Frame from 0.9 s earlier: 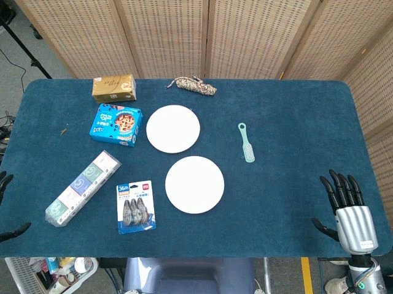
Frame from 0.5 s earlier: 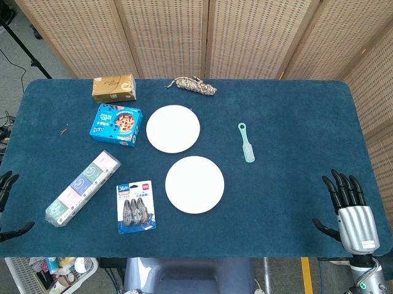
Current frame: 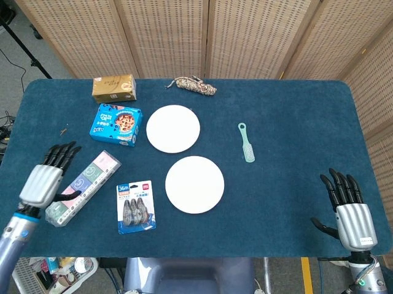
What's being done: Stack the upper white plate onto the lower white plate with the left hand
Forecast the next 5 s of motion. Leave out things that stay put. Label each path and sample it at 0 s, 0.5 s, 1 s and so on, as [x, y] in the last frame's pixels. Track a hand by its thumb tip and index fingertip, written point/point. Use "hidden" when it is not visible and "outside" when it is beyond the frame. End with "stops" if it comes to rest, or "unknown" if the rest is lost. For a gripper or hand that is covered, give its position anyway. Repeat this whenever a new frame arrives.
white round plate: [173, 129] [173, 129] [173, 129] [173, 129] [173, 129] [174, 126] [181, 128] [189, 143] [196, 162] [190, 172] [183, 179]
left robot hand: [80, 192]/[81, 147] [134, 166]/[144, 124] [152, 157]/[163, 121] [166, 157]/[175, 134] [167, 156]/[173, 145] [170, 145]/[174, 138] [173, 140]/[178, 136] [179, 149]/[184, 147] [181, 166]/[187, 166] [171, 176]/[177, 177] [160, 189]/[171, 180]
right robot hand: [311, 219]/[321, 175] [311, 215]/[321, 171] [317, 211]/[330, 167] [320, 209]/[335, 165] [321, 209]/[336, 165] [321, 209]/[336, 165] [320, 210]/[335, 166] [319, 211]/[335, 166] stops

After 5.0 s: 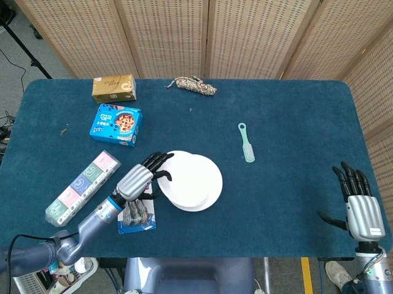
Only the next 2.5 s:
white round plate: [183, 179] [179, 185] [184, 185] [193, 183] stops
left robot hand: [160, 189]/[171, 180] [154, 197]/[167, 183] [159, 202]/[174, 183] [165, 206]/[184, 175] [152, 202]/[171, 165] [88, 193]/[90, 149]

